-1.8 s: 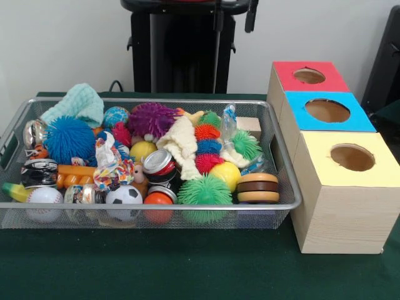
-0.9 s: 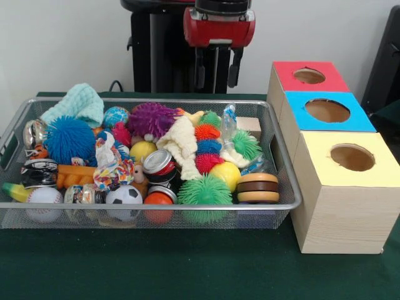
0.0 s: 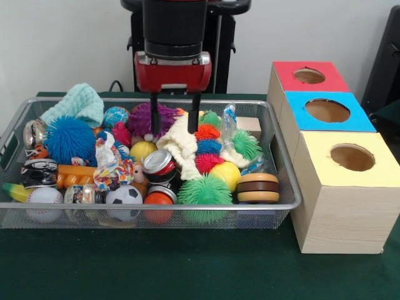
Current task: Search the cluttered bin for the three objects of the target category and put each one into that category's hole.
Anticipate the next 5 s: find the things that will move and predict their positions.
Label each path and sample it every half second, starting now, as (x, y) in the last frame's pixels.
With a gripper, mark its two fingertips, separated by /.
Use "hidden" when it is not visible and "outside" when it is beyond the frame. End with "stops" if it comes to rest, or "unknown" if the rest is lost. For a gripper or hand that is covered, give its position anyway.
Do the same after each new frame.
gripper: (184, 133)/(157, 134) (168, 149)/(141, 150) (157, 155)/(131, 157) (142, 159)/(115, 161) (131, 167)/(105, 169) (126, 175)/(100, 177) (134, 179)/(109, 181) (144, 177)/(121, 180) (140, 171)/(117, 174) (135, 169)/(113, 172) (116, 170)/(93, 172)

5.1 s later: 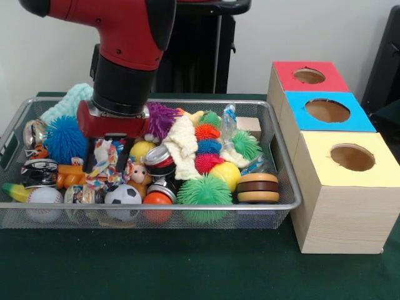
crumpled multicolored paper: (107, 166) (104, 167) (104, 167) (104, 168) (108, 166) (124, 153) (156, 134) (192, 112) (248, 102) (294, 93) (323, 84)
gripper: (114, 171)/(91, 173) (105, 174)/(81, 175) (105, 172)/(81, 173) (104, 157)/(81, 158) (97, 150)/(97, 150) (121, 133)/(121, 133) (151, 107)/(151, 107) (184, 88)/(184, 88) (236, 80)/(236, 80) (283, 73)/(283, 73) (309, 65)/(309, 65)

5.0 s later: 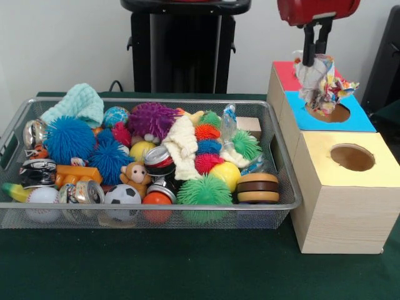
crumpled multicolored paper: (323, 84) (331, 86) (336, 100) (347, 104) (354, 104) (357, 108) (358, 121) (357, 134) (365, 139) (372, 139) (351, 144)
gripper: (296, 70)/(296, 70) (315, 63)/(315, 63) (317, 71)/(317, 71) (329, 84)/(329, 84) (340, 82)/(340, 82) (341, 85)/(341, 85) (344, 92)/(344, 92) (342, 108)/(342, 108) (345, 121)/(345, 121) (366, 120)/(366, 120) (390, 119)/(382, 120)

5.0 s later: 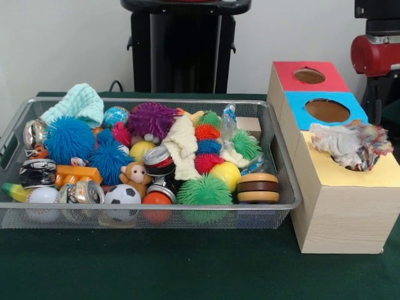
gripper: outside/(376, 123) outside/(385, 123) outside/(390, 120) (393, 119)/(393, 119) (378, 122)/(378, 122) (354, 129)/(354, 129) (338, 132)/(338, 132) (333, 129)/(333, 129) (331, 126)/(331, 126) (337, 123)/(337, 123) (340, 120)/(340, 120)

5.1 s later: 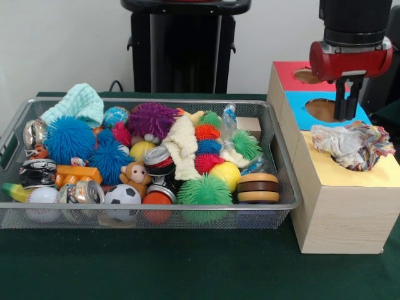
gripper: (341, 119)/(341, 119) (347, 126)/(347, 126) (350, 129)/(350, 129) (347, 133)/(347, 133) (355, 132)/(355, 132) (356, 134)/(356, 134) (359, 142)/(359, 142) (350, 145)/(350, 145) (348, 149)/(348, 149) (341, 159)/(341, 159) (344, 164)/(344, 164)

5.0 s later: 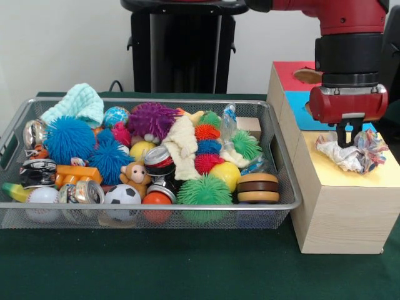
gripper: (344, 164)/(344, 164) (337, 172)/(337, 172) (335, 174)/(335, 174) (335, 174)/(335, 174) (338, 150)/(338, 150) (345, 117)/(345, 117) (350, 115)/(350, 115) (357, 136)/(357, 136) (364, 140)/(364, 140) (357, 138)/(357, 138) (351, 138)/(351, 138)

